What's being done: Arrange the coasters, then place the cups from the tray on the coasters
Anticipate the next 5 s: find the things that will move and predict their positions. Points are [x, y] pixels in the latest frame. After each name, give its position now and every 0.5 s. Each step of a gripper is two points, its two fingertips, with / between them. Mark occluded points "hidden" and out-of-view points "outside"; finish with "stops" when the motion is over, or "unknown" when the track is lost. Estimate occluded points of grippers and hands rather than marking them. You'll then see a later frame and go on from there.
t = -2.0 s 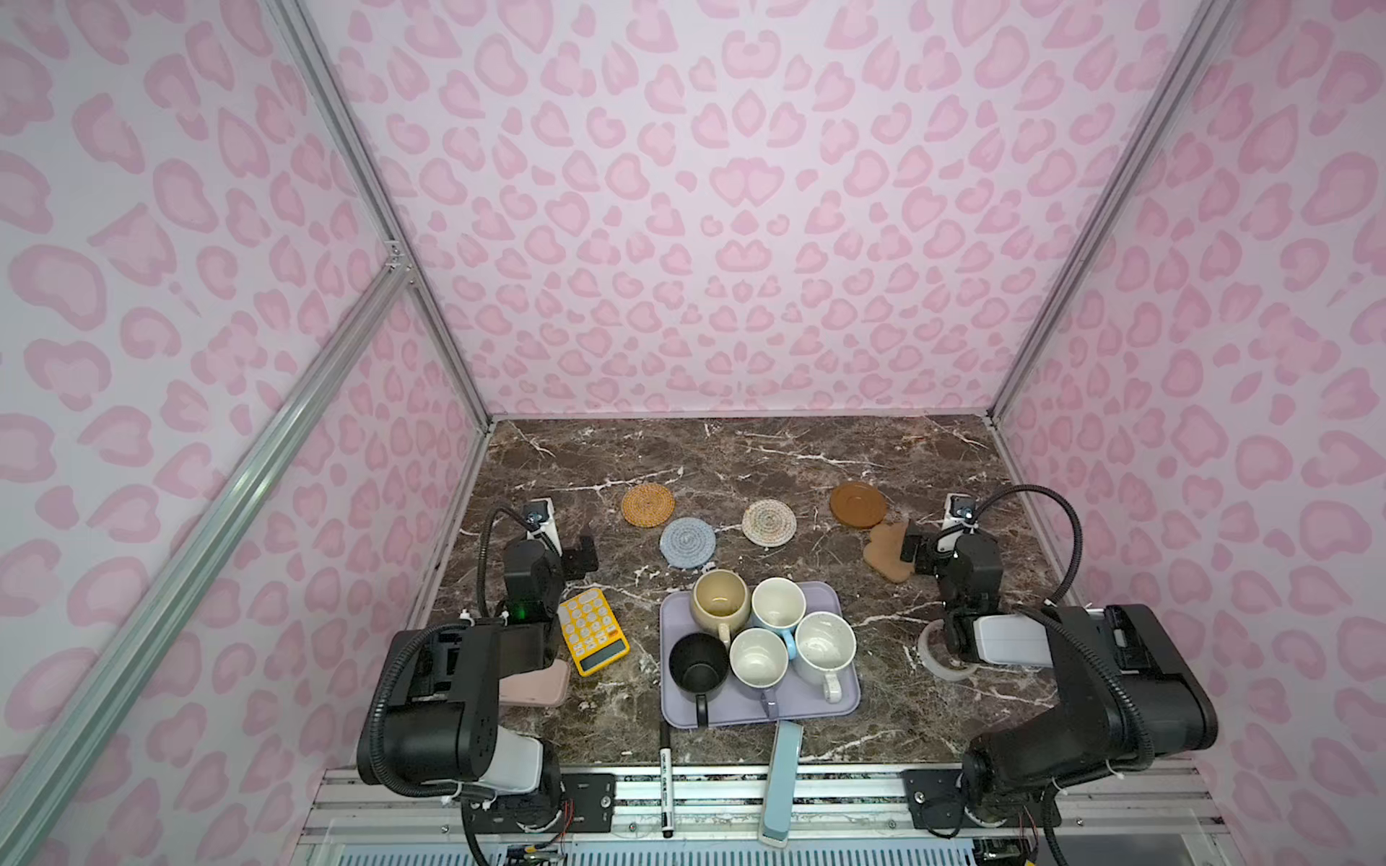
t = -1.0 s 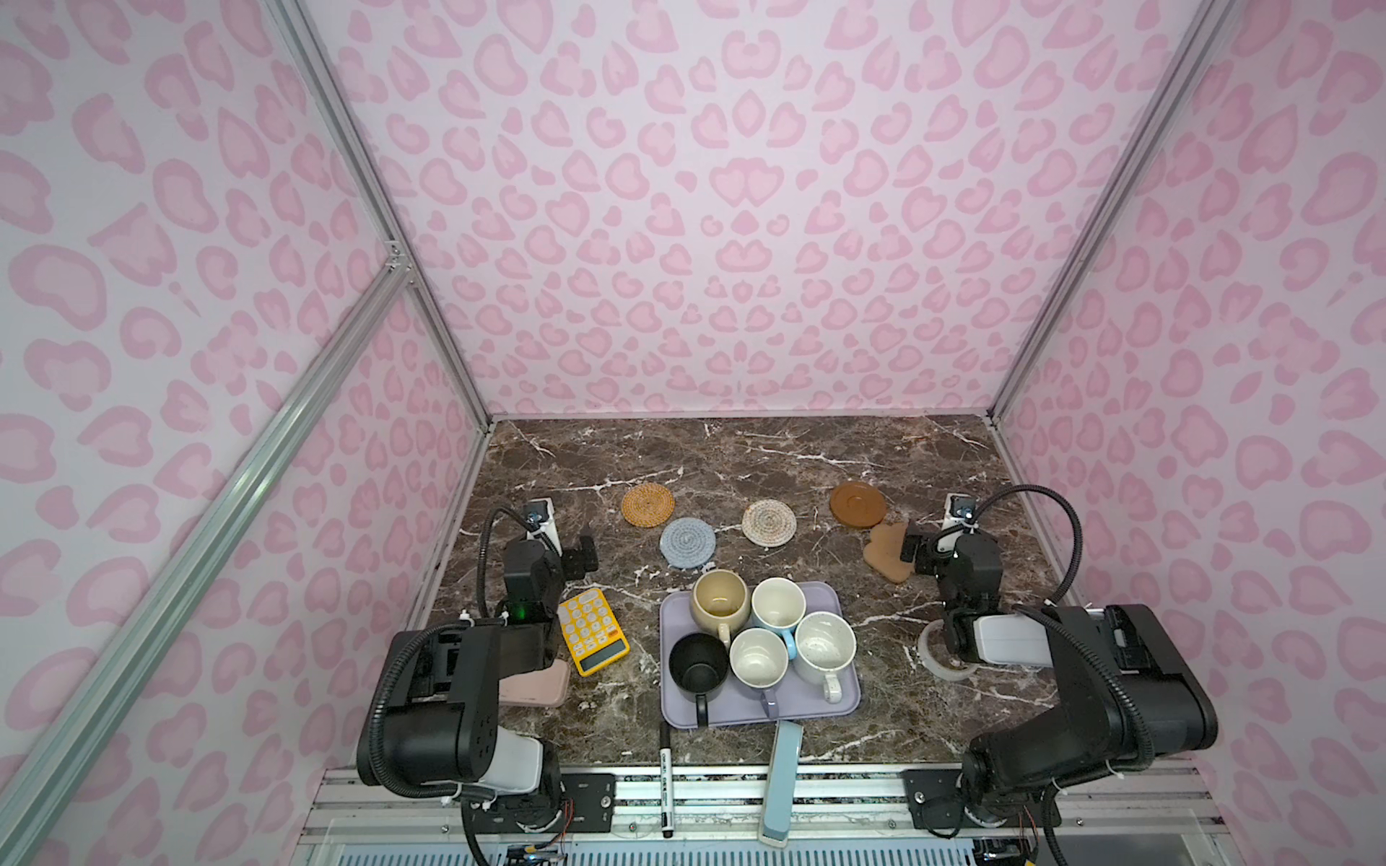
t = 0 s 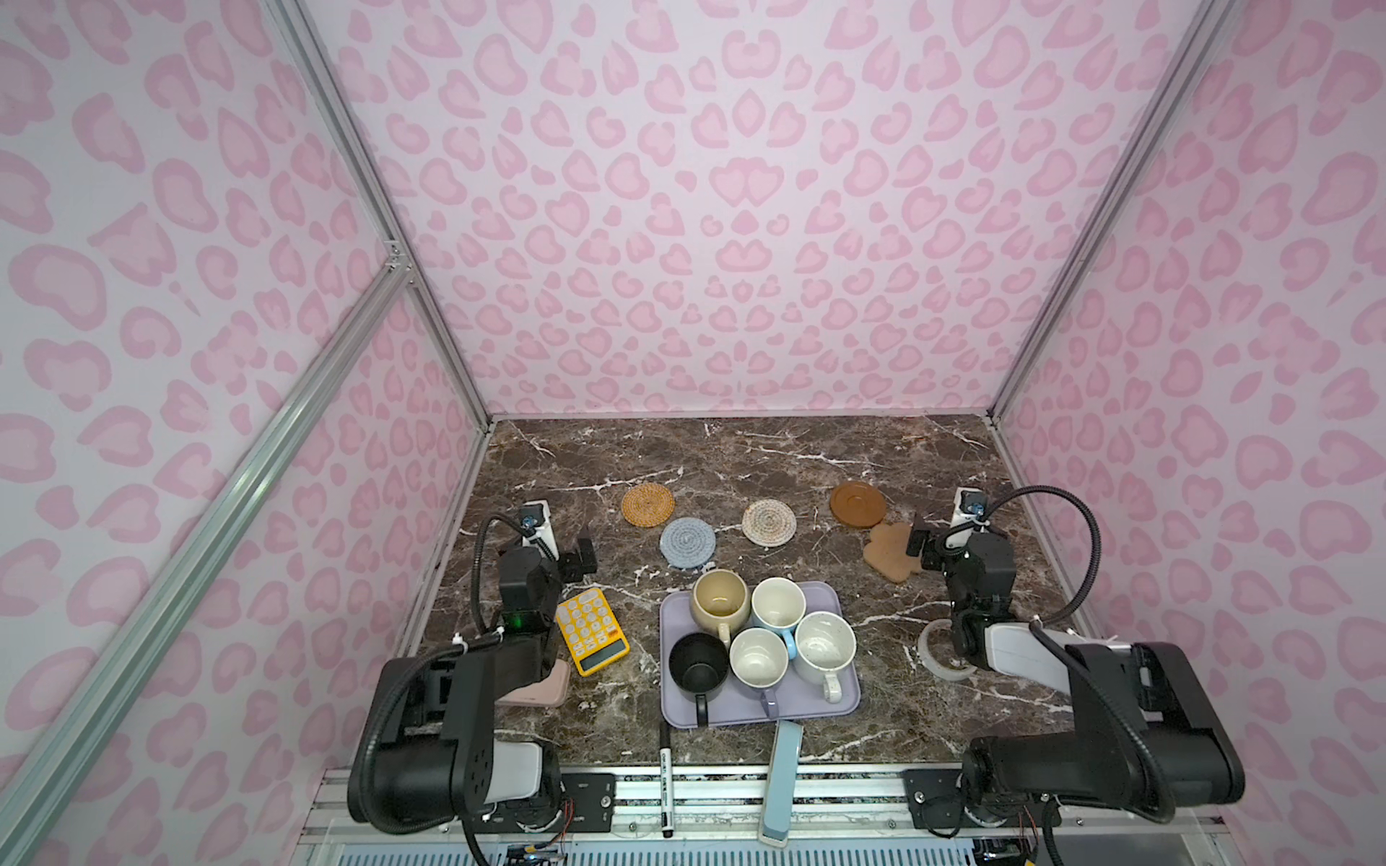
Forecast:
robot's left gripper: [532, 530]/[584, 525] [517, 494]/[568, 485] [553, 480]/[594, 461] [600, 480]/[642, 465] [623, 488]/[656, 480] [623, 502]/[650, 496] [608, 517]/[635, 510] [604, 499]/[635, 491] [640, 528]/[669, 517] [663, 549]/[692, 541] [669, 534]/[694, 528]
robot's right gripper: [917, 515]/[975, 520] [936, 484]/[994, 499] [850, 483]/[902, 484] [767, 478]/[814, 466] [726, 506]/[765, 489] [708, 515]/[744, 497] [707, 520]/[743, 501] [708, 509]/[746, 490] [751, 513]/[796, 496] [777, 524]/[823, 510] [777, 526]/[823, 513]

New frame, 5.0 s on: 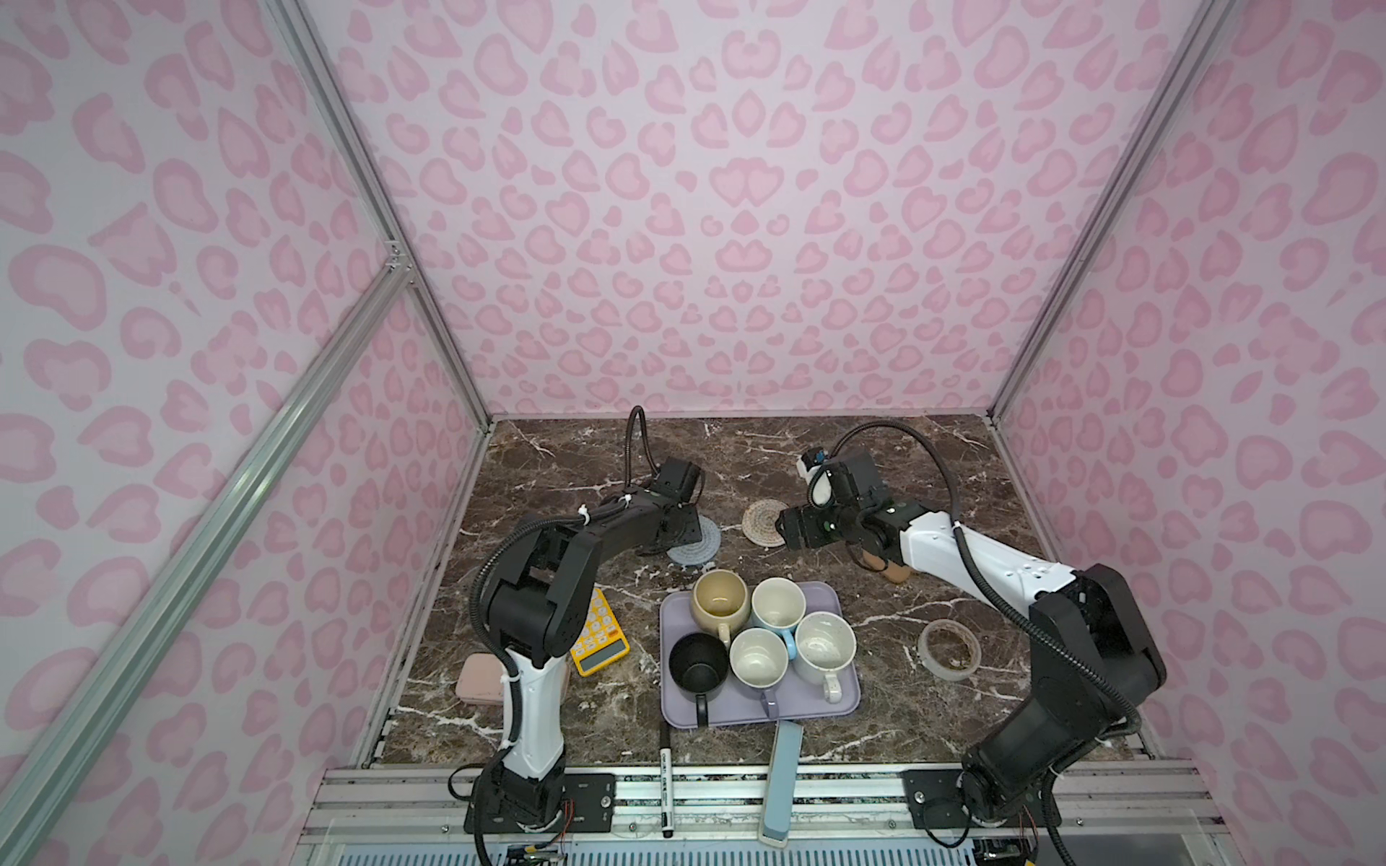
robot's left gripper: [669, 534]/[694, 528] [671, 519]/[693, 514] [671, 510]/[692, 505] [663, 491]/[699, 482] [665, 505]/[710, 492] [663, 526]/[707, 512] [664, 521]/[708, 506] [681, 503]/[724, 493] [759, 471]/[798, 466] [771, 479]/[810, 472] [769, 484]/[808, 477]
robot's right gripper: [777, 526]/[823, 513] [776, 530]/[822, 517] [773, 525]/[817, 513] [774, 515]/[819, 504] [775, 531]/[812, 523] [764, 529]/[790, 523] [771, 528]/[798, 523] [783, 503]/[832, 497] [847, 494]/[889, 499] stops

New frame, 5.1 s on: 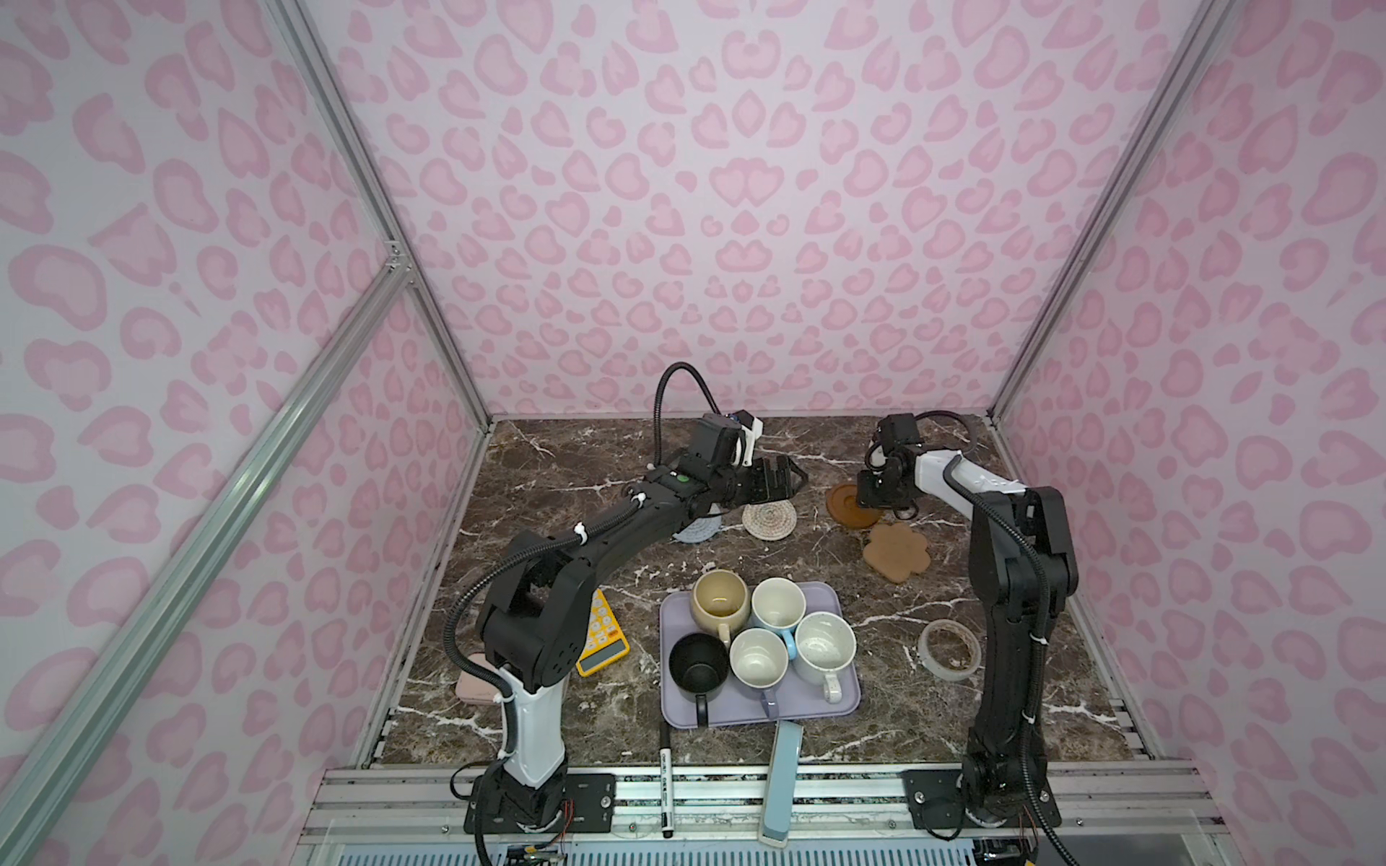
robot's left gripper: [768, 485]/[807, 478] [762, 487]/[802, 480] [756, 492]/[796, 485] [751, 491]/[792, 484] [762, 504]/[804, 502] [785, 535]/[829, 543] [787, 532]/[832, 539] [785, 529]/[831, 535] [780, 526]/[827, 533] [770, 537]/[817, 544] [769, 534]/[817, 541]
robot's right gripper: [856, 501]/[879, 503] [844, 511]/[865, 512] [837, 518]/[858, 517] [833, 504]/[862, 503] [852, 543]/[904, 547] [873, 568]/[920, 583] [874, 563]/[918, 581] [875, 536]/[918, 554] [873, 533]/[921, 545] [863, 549]/[901, 553] [875, 549]/[907, 550]

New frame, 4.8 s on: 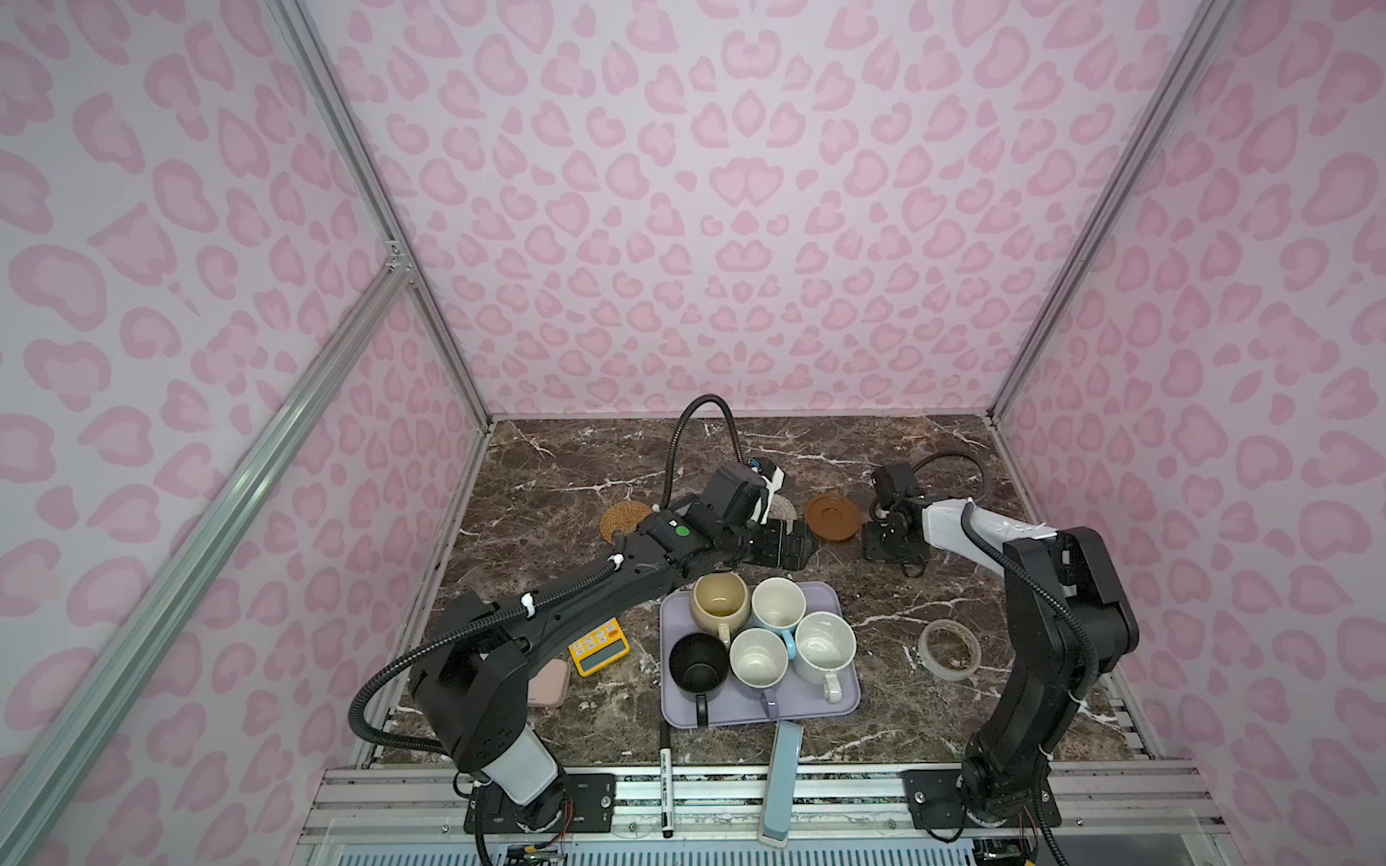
robot's left gripper: [770, 536]/[817, 543] [768, 533]/[816, 540] [769, 531]/[816, 537] [748, 525]/[798, 530] [676, 553]/[726, 553] [698, 592]/[737, 593] [704, 613]/[734, 616] [706, 622]/[731, 625] [708, 627]/[727, 630] [714, 623]/[723, 624] [715, 612]/[724, 612]
robot's right gripper: [870, 553]/[904, 555] [876, 543]/[906, 542] [867, 536]/[906, 533] [858, 518]/[910, 512] [824, 546]/[877, 530] [799, 573]/[848, 549] [793, 575]/[842, 553] stops

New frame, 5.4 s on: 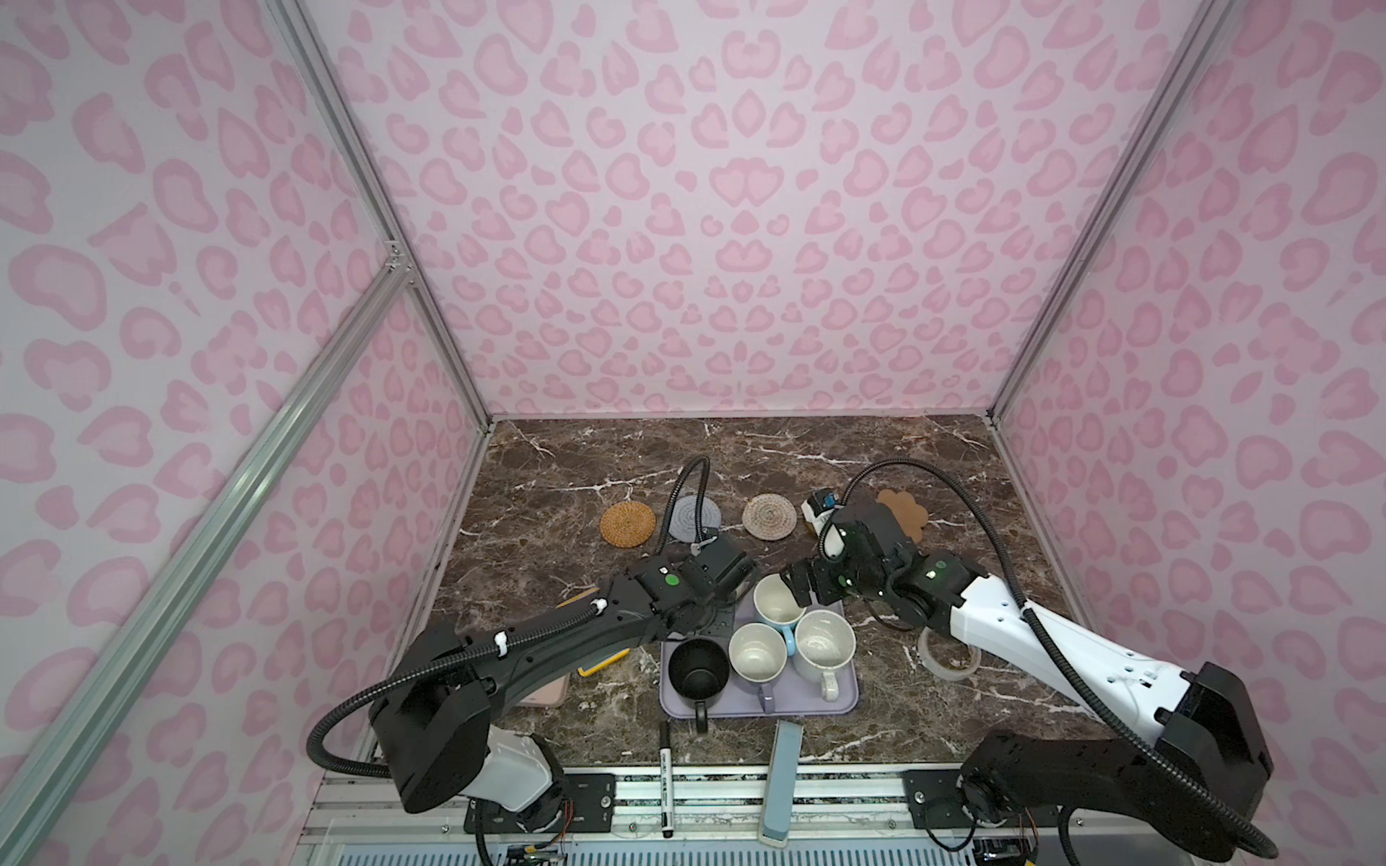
robot's left gripper: [709, 608]/[717, 609] [698, 592]/[706, 592] [650, 552]/[659, 551] [625, 530]/[633, 529] [622, 516]/[629, 516] [623, 520]/[630, 519] [624, 523]/[631, 522] [619, 529]/[640, 527] [592, 519]/[641, 506] [660, 551]/[707, 549] [694, 588]/[737, 588]
robot's right gripper: [781, 574]/[830, 554] [760, 573]/[806, 549] [707, 541]/[752, 519] [683, 520]/[726, 501] [687, 522]/[728, 504] [684, 525]/[725, 508] [684, 528]/[725, 510] [688, 528]/[730, 510] [722, 537]/[770, 517] [776, 609]/[802, 597] [781, 631]/[795, 625]

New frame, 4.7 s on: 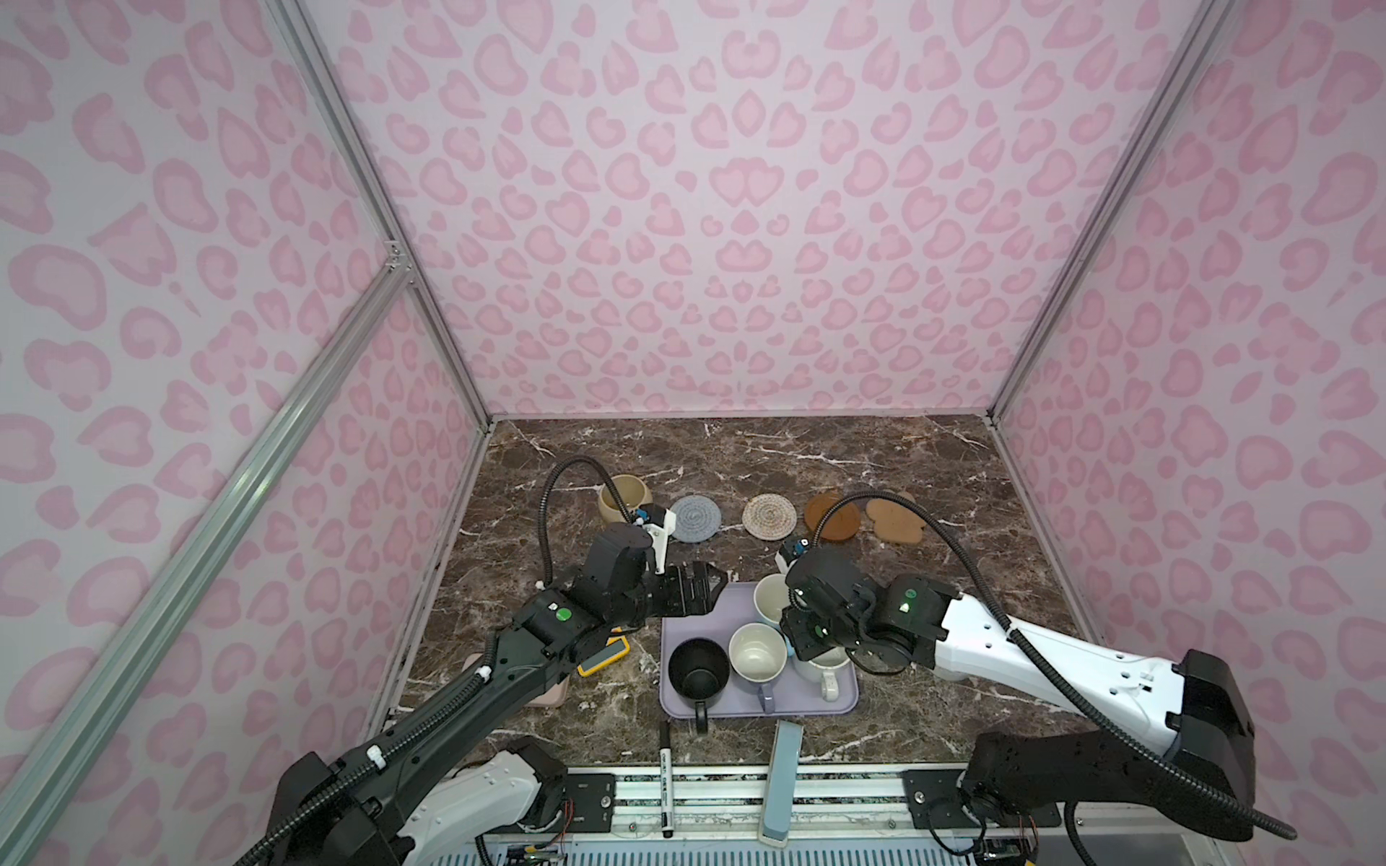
light blue mug with white interior: [780, 602] [780, 602] [778, 598] [772, 589] [767, 581] [765, 577] [762, 570] [749, 539] [725, 515] hidden hidden
robot's left gripper: [681, 577]/[725, 576] [698, 591]/[740, 589] [702, 591]/[743, 590] [702, 593]/[744, 591] [699, 592]/[741, 589] [693, 586]/[736, 583] [689, 588]/[731, 584] [672, 564]/[714, 556] [639, 542]/[679, 527] [630, 540]/[667, 522] [629, 545]/[665, 525]
robot's right gripper: [782, 626]/[802, 617] [779, 634]/[791, 629] [780, 628]/[791, 624] [776, 614]/[791, 609] [770, 610]/[786, 604] [771, 611]/[780, 608] [771, 606]/[778, 603] [751, 573]/[758, 571] [720, 538]/[727, 537] [711, 527]/[718, 526] [701, 523]/[707, 522]

